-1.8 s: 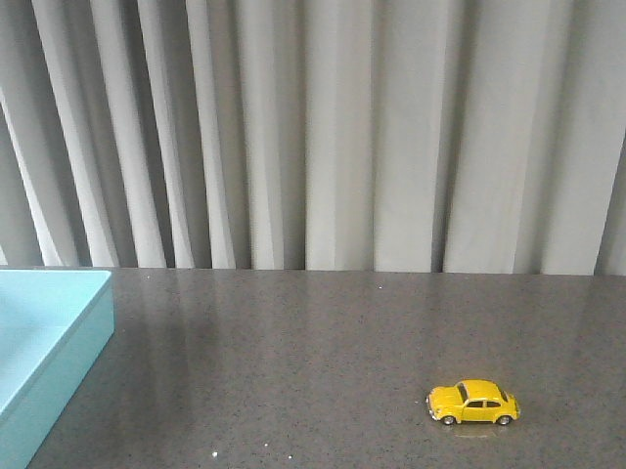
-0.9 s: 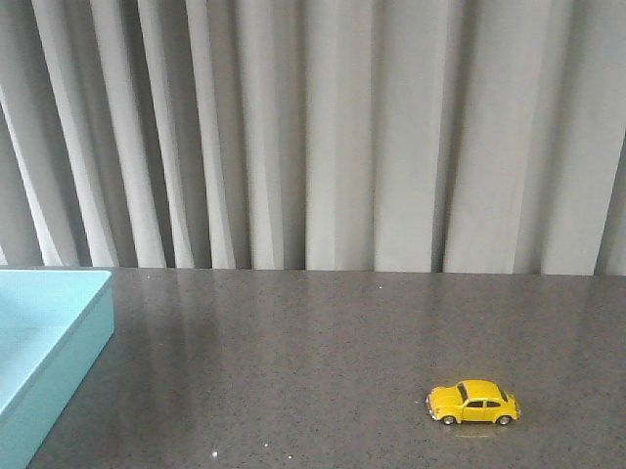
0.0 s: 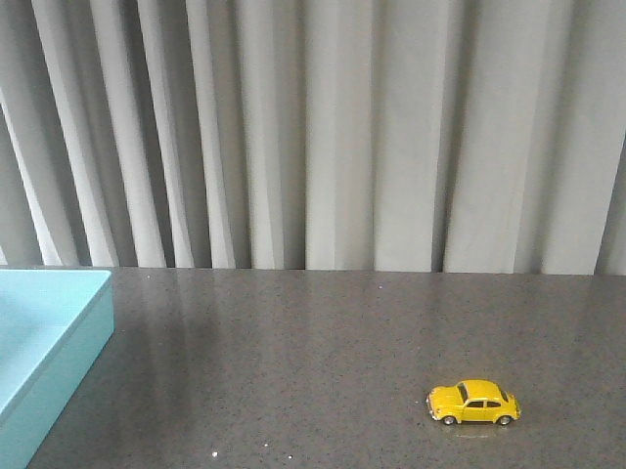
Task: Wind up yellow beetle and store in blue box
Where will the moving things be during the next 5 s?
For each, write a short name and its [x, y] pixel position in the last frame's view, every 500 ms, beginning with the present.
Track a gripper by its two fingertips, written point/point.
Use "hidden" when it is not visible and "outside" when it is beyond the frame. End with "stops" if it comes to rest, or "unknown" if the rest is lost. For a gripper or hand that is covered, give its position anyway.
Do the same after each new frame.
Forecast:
yellow toy beetle car: [473, 403] [473, 403] [473, 403] [473, 403] [473, 403] [473, 403] [473, 403] [472, 403] [470, 404] [469, 404] [494, 403]
robot's right gripper: outside outside outside outside outside [516, 399]/[572, 399] [475, 372]/[524, 373] [468, 390]/[514, 394] [461, 394]/[505, 398] [460, 397]/[503, 401] [481, 396]/[525, 403]

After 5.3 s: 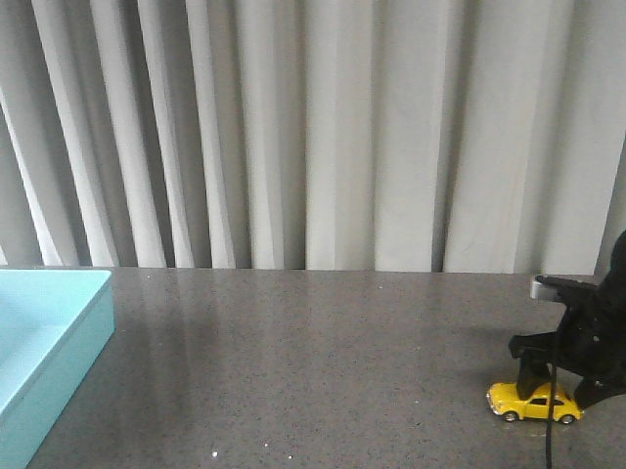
yellow toy beetle car: [535, 403] [578, 403] [437, 398] [216, 402] [129, 405] [128, 405] [128, 405] [128, 405] [123, 407] [114, 407] [111, 375]
robot's left gripper: outside outside outside outside outside outside [58, 336]/[82, 386] [117, 361]/[126, 403] [135, 385]/[142, 422] [135, 399]/[140, 424] [138, 348]/[147, 372]
robot's right gripper: [532, 396]/[577, 404] [578, 396]/[624, 402] [597, 321]/outside outside outside outside stops

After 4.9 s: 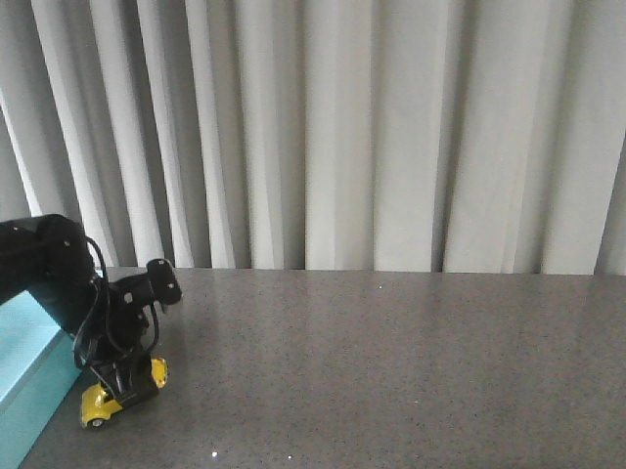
yellow toy beetle car: [123, 391] [69, 320] hidden hidden [4, 382] stops
robot's left gripper: [143, 370]/[150, 394] [82, 289]/[99, 313] outside outside outside outside/[4, 323] [36, 252]/[82, 268] outside outside outside outside

